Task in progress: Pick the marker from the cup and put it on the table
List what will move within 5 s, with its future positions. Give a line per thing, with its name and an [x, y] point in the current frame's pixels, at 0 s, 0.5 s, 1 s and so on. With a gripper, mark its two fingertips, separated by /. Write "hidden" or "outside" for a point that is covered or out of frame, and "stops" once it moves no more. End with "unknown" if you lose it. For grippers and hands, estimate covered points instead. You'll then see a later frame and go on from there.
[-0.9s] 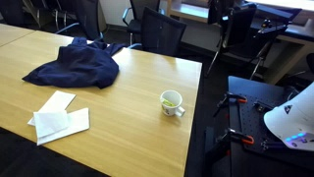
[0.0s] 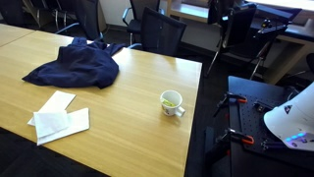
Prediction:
yellow marker: [169, 103] [169, 103] [169, 103] [169, 103] [169, 103] [169, 103] [169, 103] [168, 103] [168, 101] [170, 97] [172, 93]
gripper: [210, 25]/[221, 51] [187, 43]/[200, 67] [170, 66]/[184, 84] [163, 91]/[181, 108] [169, 91]/[186, 104] [168, 92]/[185, 105] [168, 92]/[185, 103] [168, 96]/[178, 104] [166, 99]/[173, 104] [167, 101]/[169, 103] [171, 92]/[174, 94]

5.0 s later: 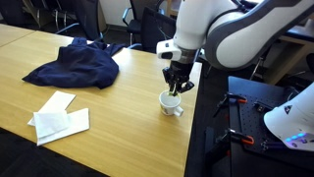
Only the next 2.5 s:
yellow marker: [172, 93] [159, 75] [144, 81] [135, 89] [134, 91] [133, 93]
gripper: [171, 92]/[174, 94] [157, 75]/[161, 78] [138, 78]/[142, 80] [134, 90]/[138, 91] [131, 92]/[136, 93] [125, 86]/[139, 93]

